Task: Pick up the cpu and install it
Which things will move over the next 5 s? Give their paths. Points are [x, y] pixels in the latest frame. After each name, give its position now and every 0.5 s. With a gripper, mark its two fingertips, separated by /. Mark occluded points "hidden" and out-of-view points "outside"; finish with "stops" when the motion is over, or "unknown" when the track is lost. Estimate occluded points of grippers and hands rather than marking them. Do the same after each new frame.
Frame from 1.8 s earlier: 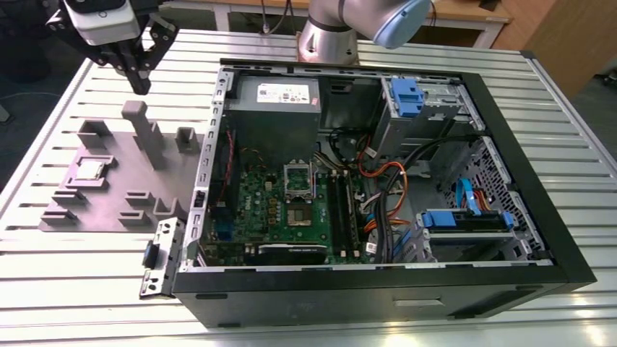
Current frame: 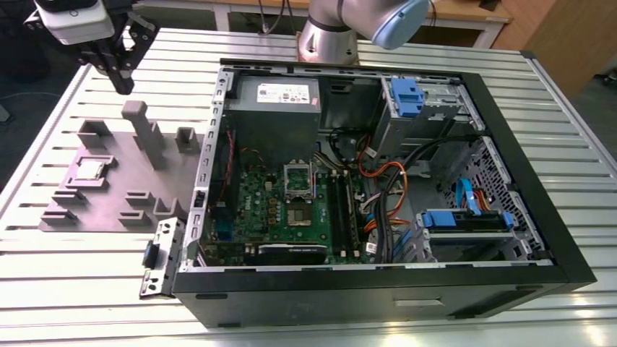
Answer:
gripper: [131, 96]/[131, 96] [130, 97]/[130, 96] [129, 97]/[129, 97] [128, 97]/[127, 97] [127, 97]/[126, 97] [126, 97]/[125, 97] [124, 97]/[124, 97] [124, 97]/[124, 97] [123, 97]/[123, 97] [119, 97]/[119, 97] [116, 97]/[116, 97]

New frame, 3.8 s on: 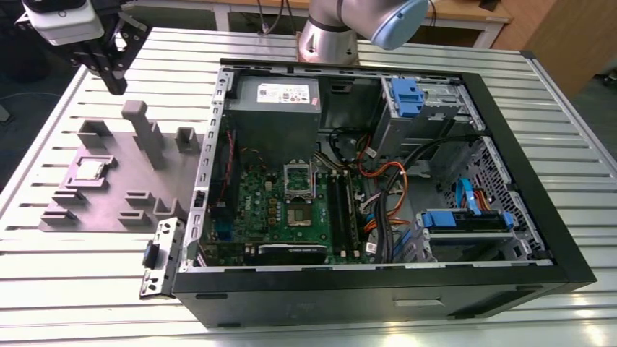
gripper: [124, 97]/[124, 97] [121, 97]/[120, 97] [117, 97]/[117, 97] [116, 97]/[116, 97] [116, 97]/[115, 97] [115, 98]/[115, 98] [119, 101]/[108, 100] [121, 103]/[100, 102] [115, 105]/[89, 104] [99, 109]/[73, 108] [85, 114]/[60, 113]

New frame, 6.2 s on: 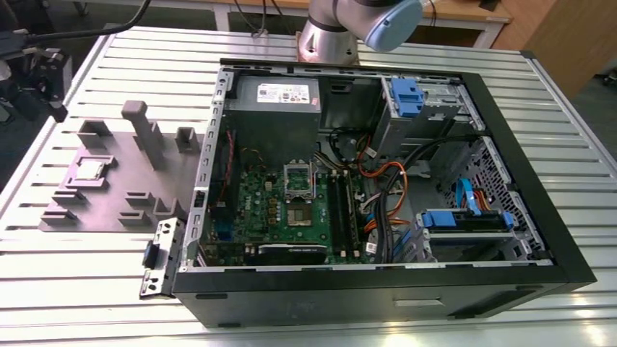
gripper: [68, 125]/[43, 125] [68, 128]/[33, 128] [71, 129]/[31, 129] [74, 133]/[36, 133] [78, 138]/[40, 138] [83, 141]/[40, 141] [86, 145]/[44, 145] [89, 149]/[48, 149] [92, 153]/[52, 153] [95, 157]/[55, 157] [98, 160]/[59, 161]

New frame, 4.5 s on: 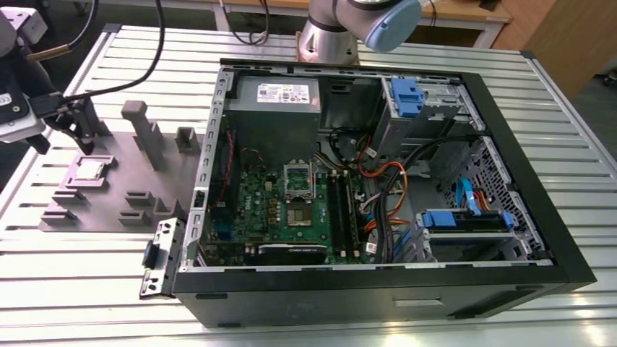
gripper: [95, 157]/[55, 157] [98, 160]/[59, 161] [98, 163]/[62, 163] [96, 164]/[67, 164] [99, 167]/[70, 167] [102, 169]/[73, 170] [106, 172]/[74, 172] [109, 172]/[76, 173] [112, 172]/[77, 172] stops

